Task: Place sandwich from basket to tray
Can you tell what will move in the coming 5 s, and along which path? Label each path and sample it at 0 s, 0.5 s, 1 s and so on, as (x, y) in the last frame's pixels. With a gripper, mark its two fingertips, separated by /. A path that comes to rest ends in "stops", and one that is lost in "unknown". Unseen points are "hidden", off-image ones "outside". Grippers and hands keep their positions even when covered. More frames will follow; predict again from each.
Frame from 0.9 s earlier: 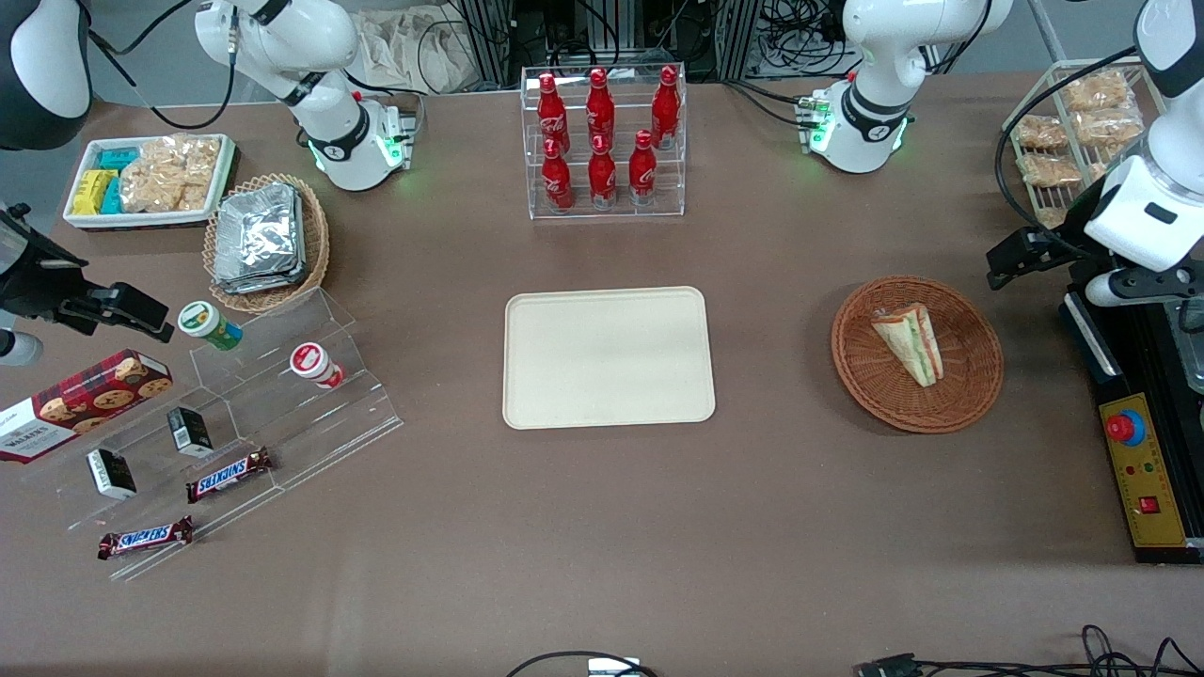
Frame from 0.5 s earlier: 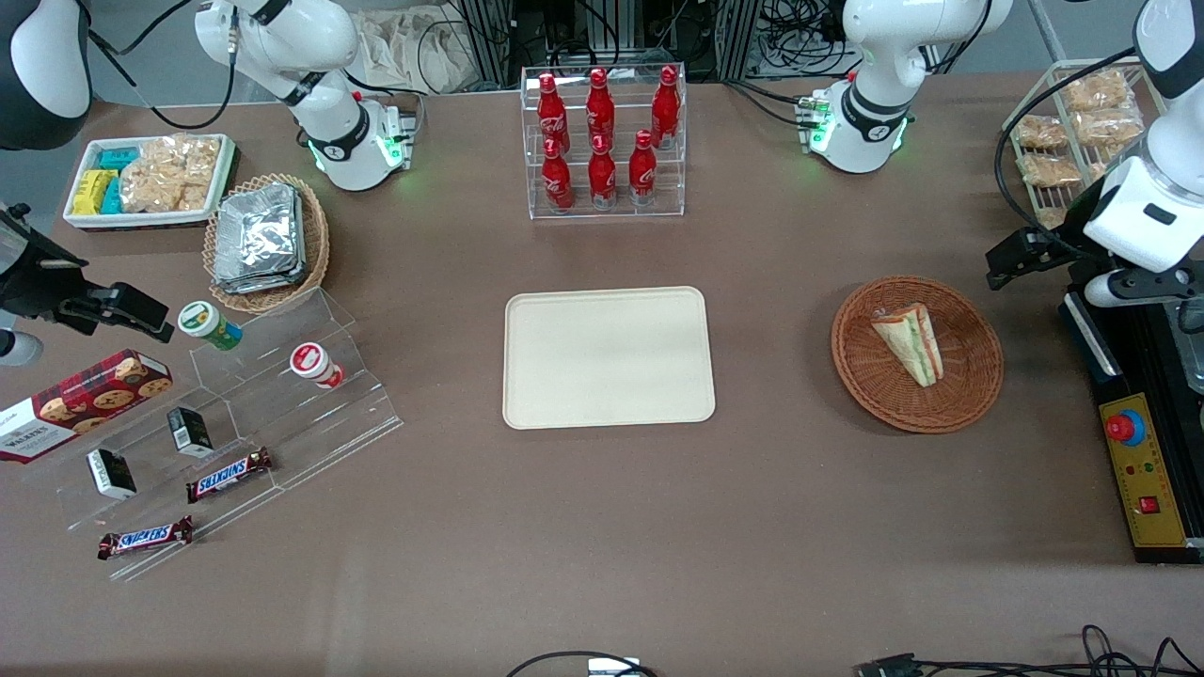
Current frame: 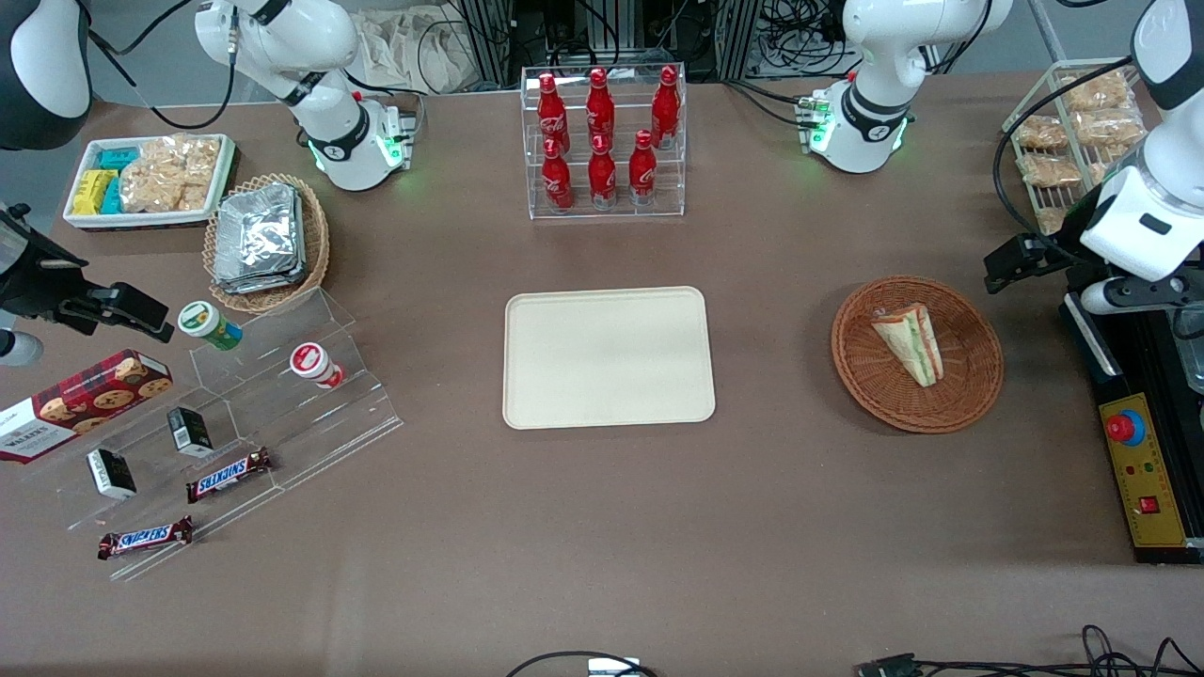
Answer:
wrapped triangular sandwich: (910, 344) (910, 344) (910, 344) (910, 344) (910, 344) (911, 345) (926, 350) (979, 357) (1030, 336) (914, 325) (761, 316)
gripper: (992, 287)/(1066, 280) (973, 322)/(1039, 313) (935, 337)/(991, 328) (907, 338)/(957, 330) (892, 338)/(940, 330) (898, 339)/(924, 335) (913, 339)/(922, 338) (975, 348)/(986, 347) (1028, 331)/(1040, 329) (936, 312)/(948, 311) (727, 282)/(737, 281)

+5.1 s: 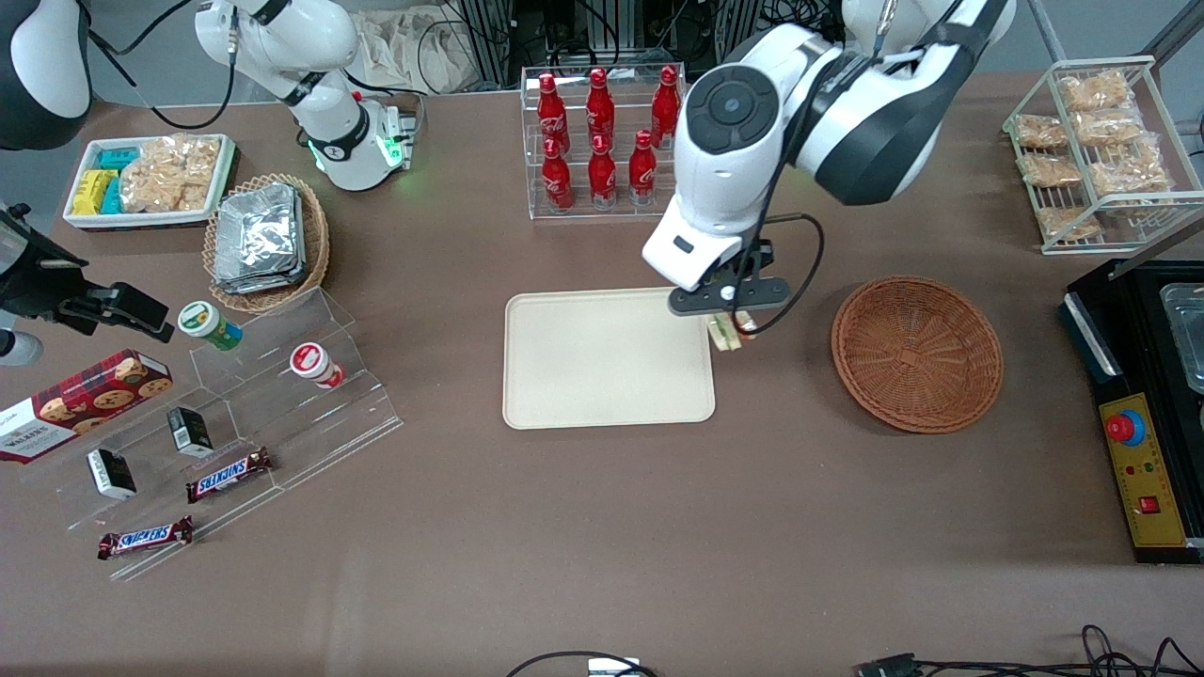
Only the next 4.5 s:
wrapped triangular sandwich: (724, 314) (690, 337) (684, 341) stops
gripper: (709, 286)/(719, 284) (674, 316)/(683, 315) (670, 321)/(678, 321) (670, 329)/(686, 329) (684, 344)/(736, 343) (725, 340)/(791, 336) (923, 367)/(998, 350) (983, 353)/(1063, 338) (988, 336)/(1069, 319) (1001, 305)/(1075, 287)

